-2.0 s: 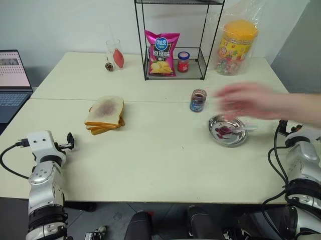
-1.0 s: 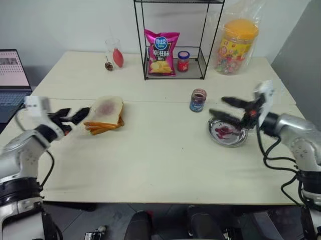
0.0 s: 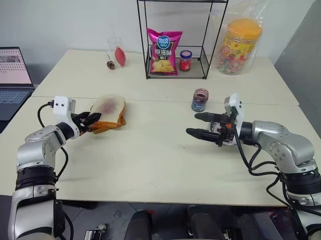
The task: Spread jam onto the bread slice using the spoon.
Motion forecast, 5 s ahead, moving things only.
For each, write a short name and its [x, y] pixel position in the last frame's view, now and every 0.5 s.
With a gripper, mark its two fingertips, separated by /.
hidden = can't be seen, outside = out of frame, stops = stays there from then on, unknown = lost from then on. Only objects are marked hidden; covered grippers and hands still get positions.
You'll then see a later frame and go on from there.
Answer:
jam-stained bread slice: [107, 109] [111, 106] [109, 97] [104, 105] [102, 106] [101, 106] [101, 106] [101, 106] [98, 98] [123, 110] [152, 126]
jam-stained bread slice: [107, 112] [111, 109] [108, 101] [105, 108] stops
left gripper: [101, 114]/[93, 114] [99, 106]/[96, 107] [96, 94]/[94, 95] [95, 109]/[88, 109] [101, 111]/[84, 109] [108, 117]/[91, 110] [113, 127]/[98, 112] [107, 116]/[100, 110] [99, 91]/[95, 91] [125, 111]/[123, 108] [157, 137]/[155, 131]
right gripper: [186, 130]/[194, 116] [189, 127]/[197, 113] [191, 123]/[200, 109] [192, 122]/[201, 108] [192, 121]/[202, 107] [193, 119]/[203, 106] [194, 119]/[204, 105] [195, 118]/[205, 105] [195, 118]/[205, 105] [199, 124]/[209, 110] [204, 131]/[214, 117]

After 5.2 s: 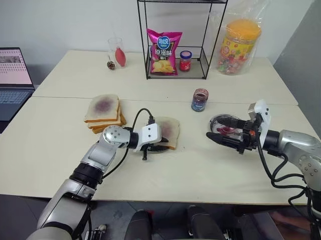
clear plastic spoon: [239, 129] [239, 129] [238, 129] [238, 128] [238, 125] [231, 104] [214, 81] [205, 86] [200, 88] [201, 90] [203, 89]
left gripper: [169, 148]/[169, 140] [170, 143]/[166, 126] [177, 137]/[170, 116] [181, 136]/[174, 116] [180, 134]/[172, 115] [176, 127]/[167, 108] [173, 117]/[161, 101] [172, 115]/[159, 100] stops
right gripper: [206, 134]/[217, 120] [235, 133]/[241, 125] [253, 129]/[250, 119] [251, 127]/[249, 117] [251, 122]/[251, 115] [246, 97]/[245, 90] [228, 70]/[227, 63] [212, 76]/[209, 69] [204, 80]/[201, 74] [207, 83]/[204, 77] [213, 82]/[211, 75]

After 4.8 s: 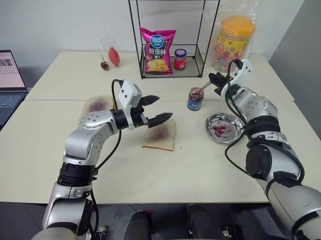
clear plastic spoon: [203, 89] [204, 88] [207, 83] [208, 78] [180, 89] [157, 127] [165, 121] [170, 114] [167, 119] [163, 124] [165, 120]
left gripper: [173, 113]/[160, 97] [172, 113]/[159, 98] [171, 113]/[158, 98] [166, 115]/[153, 100] [143, 135]/[130, 120] [128, 164]/[114, 149] [131, 158]/[116, 144] [133, 153]/[119, 139] [133, 152]/[119, 138] stops
right gripper: [211, 80]/[209, 74] [216, 82]/[214, 75] [220, 76]/[218, 70] [223, 72]/[221, 64] [192, 79]/[189, 71] [162, 115]/[157, 107] [168, 111]/[163, 105] [173, 105]/[169, 98] [172, 109]/[167, 102] [170, 112]/[165, 105] [174, 109]/[169, 102]

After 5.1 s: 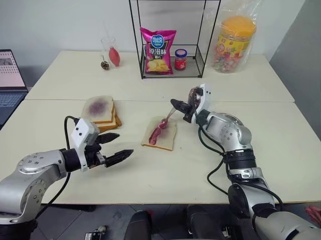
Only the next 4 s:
clear plastic spoon: [167, 119] [158, 122] [160, 125] [171, 113] [194, 102] [240, 115] [240, 127] [239, 130] [240, 130]
left gripper: [134, 150]/[120, 135] [133, 150]/[119, 135] [134, 150]/[120, 135] [134, 145]/[120, 129] [138, 129]/[128, 112] [175, 136]/[171, 115] [182, 138]/[179, 116] [181, 140]/[178, 119] [182, 140]/[179, 119]
right gripper: [175, 107]/[171, 100] [165, 110]/[161, 103] [167, 114]/[163, 107] [179, 102]/[175, 95] [207, 90]/[204, 82] [255, 108]/[254, 100] [255, 122]/[254, 114] [254, 125]/[249, 113] [256, 130]/[246, 112]

